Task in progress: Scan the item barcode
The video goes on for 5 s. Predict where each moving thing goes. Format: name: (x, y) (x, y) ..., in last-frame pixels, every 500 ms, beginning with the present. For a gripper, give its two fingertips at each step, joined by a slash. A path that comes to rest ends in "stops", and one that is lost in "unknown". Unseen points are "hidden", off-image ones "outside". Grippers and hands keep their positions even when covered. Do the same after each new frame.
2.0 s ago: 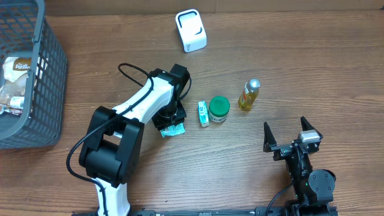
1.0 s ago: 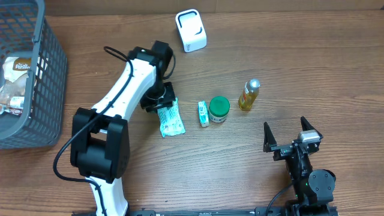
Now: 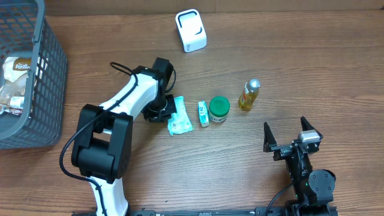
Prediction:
teal wipes packet: (179, 116) (189, 112) stops
robot's left gripper: (164, 120)/(167, 119) (173, 114)/(177, 113) (155, 85)/(165, 86) (53, 26)/(86, 22) outside/(10, 32) outside outside/(19, 75) (8, 91)/(36, 79) (15, 93)/(44, 85) (14, 94)/(33, 90) (24, 91)/(29, 89)

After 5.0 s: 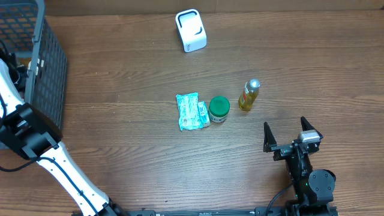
brown and cream snack bag: (15, 85) (21, 70) (27, 55) (34, 40) (107, 59) (143, 90) (153, 106) stops
robot's left gripper: (24, 91)/(29, 89) (6, 63)/(10, 61) outside (43, 48)/(48, 45) (118, 62)/(123, 61) (148, 97)/(152, 95) (156, 112)/(159, 110) (154, 104)/(175, 95) (152, 110)/(171, 105) (153, 121)/(168, 118) (152, 123)/(168, 120)

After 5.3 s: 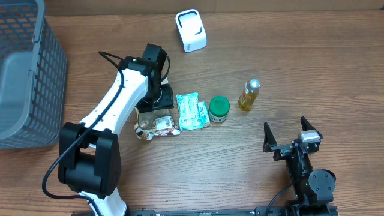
robot's left gripper: (152, 110)/(169, 107) (121, 109)/(148, 103) (103, 109)/(132, 102) stops
robot's right gripper: (267, 124)/(300, 118) (267, 124)/(300, 118) (267, 124)/(300, 118) (267, 124)/(300, 118) (267, 124)/(300, 118) (267, 124)/(300, 118) (267, 124)/(300, 118) (269, 123)/(301, 117) (285, 122)/(323, 117) (289, 106)/(328, 102) (271, 93)/(306, 91)

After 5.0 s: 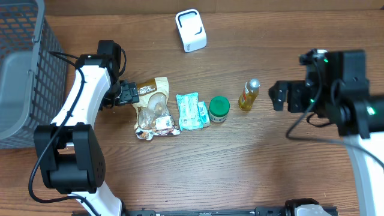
robot's right gripper: (271, 93)/(306, 91) (256, 103)/(275, 106) (222, 102)/(252, 103) (221, 101)/(251, 102) (221, 101)/(251, 101) (221, 100)/(251, 101) (221, 100)/(251, 101) (221, 100)/(251, 101) (228, 92)/(260, 90) (233, 80)/(265, 78) (242, 81)/(273, 81)

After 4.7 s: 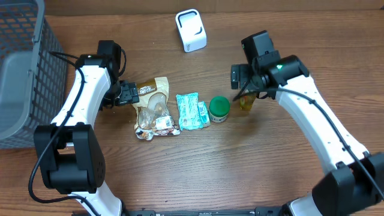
robot's right gripper: (239, 79)/(270, 78) (244, 83)/(275, 82) (244, 76)/(276, 75) (238, 87)/(269, 86) (237, 90)/(266, 89) (241, 90)/(264, 90) (243, 90)/(261, 90) stops

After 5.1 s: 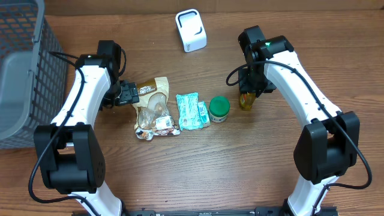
yellow bottle with silver cap: (249, 95) (249, 95) (248, 81) (243, 60) (229, 17) hidden hidden hidden hidden hidden hidden
robot's right gripper: (246, 91)/(259, 90) (246, 92)/(260, 91) (247, 92)/(259, 91) (248, 49)/(257, 48) (218, 15)/(226, 9) (198, 6)/outside outside outside (187, 6)/outside (190, 12)/(193, 4) (191, 14)/(194, 7)

